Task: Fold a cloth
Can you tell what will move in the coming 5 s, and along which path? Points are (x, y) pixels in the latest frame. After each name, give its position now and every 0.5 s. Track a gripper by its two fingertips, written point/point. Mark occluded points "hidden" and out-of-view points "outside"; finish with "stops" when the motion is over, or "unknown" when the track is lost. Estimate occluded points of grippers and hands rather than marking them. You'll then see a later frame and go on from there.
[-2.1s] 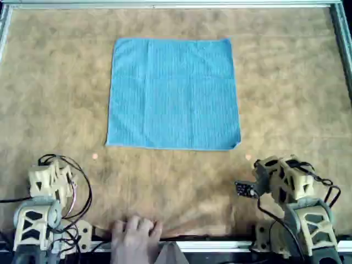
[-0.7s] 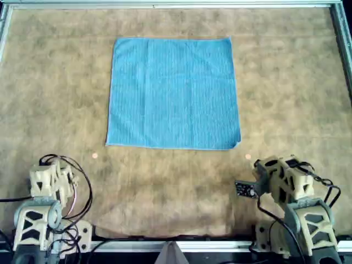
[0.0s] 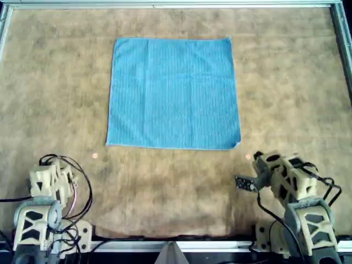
left gripper: (69, 178)/(71, 180) (71, 145)/(75, 147) (100, 145)/(103, 148) (102, 141)/(106, 145) (105, 145)/(108, 151) (107, 144)/(112, 151) (108, 141)/(114, 149) (109, 140)/(114, 148) (111, 137)/(116, 145) (114, 133)/(118, 139) (116, 133)/(118, 136)
right gripper: (255, 155)/(258, 152) (257, 129)/(261, 126) (247, 136)/(251, 131) (241, 145)/(244, 137) (239, 155)/(237, 148) (237, 154)/(235, 146) (235, 150)/(234, 142) (234, 149)/(233, 142) (232, 147)/(230, 141) (230, 141)/(229, 135) (229, 138)/(229, 134)

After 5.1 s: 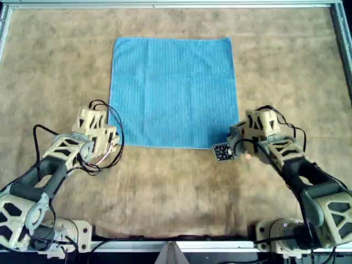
blue cloth: (173, 95) (173, 95) (172, 100) (172, 90) (172, 81) (172, 76) stops
left gripper: (116, 133)/(118, 136) (114, 135)/(116, 138) (106, 141)/(108, 144) (111, 116)/(114, 118) (112, 81)/(114, 83) (117, 64)/(120, 66) (118, 62)/(121, 64) (111, 57)/(116, 65) (107, 50)/(113, 62) (98, 49)/(106, 63) (85, 76)/(94, 89)
right gripper: (228, 137)/(229, 134) (229, 136)/(230, 133) (234, 142)/(236, 139) (233, 112)/(235, 108) (232, 74)/(235, 70) (227, 63)/(231, 59) (225, 60)/(230, 56) (226, 62)/(230, 53) (226, 58)/(229, 46) (234, 59)/(237, 45) (243, 77)/(246, 64)

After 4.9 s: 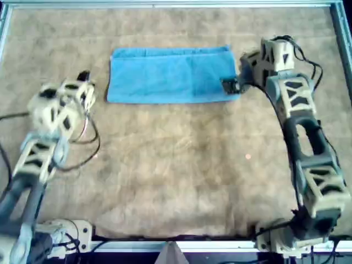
left gripper: (86, 71)/(95, 84) (81, 94)/(90, 107) (79, 117)/(87, 129) (86, 133)/(93, 146) (91, 130)/(98, 143) (109, 113)/(113, 124) (121, 104)/(122, 113) (124, 98)/(124, 110) (124, 97)/(123, 108) (125, 92)/(124, 103) (127, 87)/(126, 96)
right gripper: (241, 68)/(243, 56) (253, 111)/(256, 97) (263, 142)/(266, 129) (262, 129)/(265, 120) (259, 126)/(262, 117) (247, 116)/(249, 104) (236, 110)/(236, 100) (234, 107)/(233, 97) (231, 106)/(230, 96) (228, 100)/(226, 90) (225, 95)/(225, 85)

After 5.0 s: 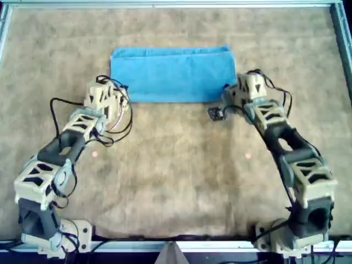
blue cloth: (173, 75) (173, 75) (175, 83) (177, 91) (181, 104) (180, 110) (180, 112) stops
left gripper: (127, 87)/(126, 96) (128, 85)/(127, 89) (124, 96)/(125, 100) (120, 107)/(122, 110) (114, 124)/(116, 127) (112, 131)/(115, 134) (111, 130)/(115, 139) (107, 138)/(109, 149) (104, 138)/(106, 149) (101, 136)/(105, 146) (98, 134)/(103, 144)
right gripper: (225, 95)/(225, 85) (223, 87)/(224, 82) (225, 95)/(226, 91) (227, 102)/(228, 99) (232, 119)/(233, 116) (232, 123)/(234, 120) (235, 129)/(235, 120) (242, 138)/(243, 129) (243, 142)/(243, 132) (241, 144)/(241, 133) (240, 146)/(239, 134)

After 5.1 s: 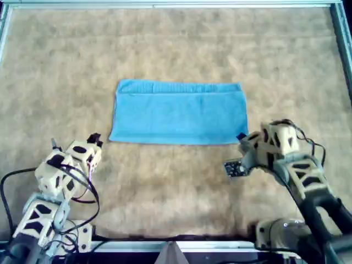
blue cloth: (179, 113) (179, 113) (179, 113) (178, 113) (175, 112) (160, 109) (146, 111) (143, 112) stops
right gripper: (240, 147)/(238, 135) (233, 143)/(231, 133) (231, 138)/(230, 131) (227, 129)/(228, 125) (219, 114)/(221, 111) (169, 109)/(171, 105) (127, 118)/(128, 114) (119, 124)/(119, 120) (134, 125)/(134, 116) (191, 103)/(190, 92) (248, 116)/(250, 103)

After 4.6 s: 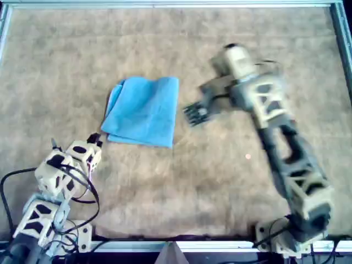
left gripper: (98, 133)/(102, 144) (98, 133)/(102, 144) (91, 133)/(96, 143) (86, 137)/(91, 141) (86, 138)/(90, 141) (86, 138)/(90, 141) (81, 131)/(86, 134) (80, 146)/(84, 148) (79, 167)/(82, 170) (76, 174)/(79, 178) (76, 174)/(79, 178)
right gripper: (202, 98)/(201, 86) (259, 120)/(263, 107) (275, 131)/(280, 123) (281, 123)/(285, 120) (273, 133)/(278, 130) (282, 121)/(286, 119) (286, 119)/(290, 117) (278, 141)/(282, 138) (271, 163)/(275, 160) stops

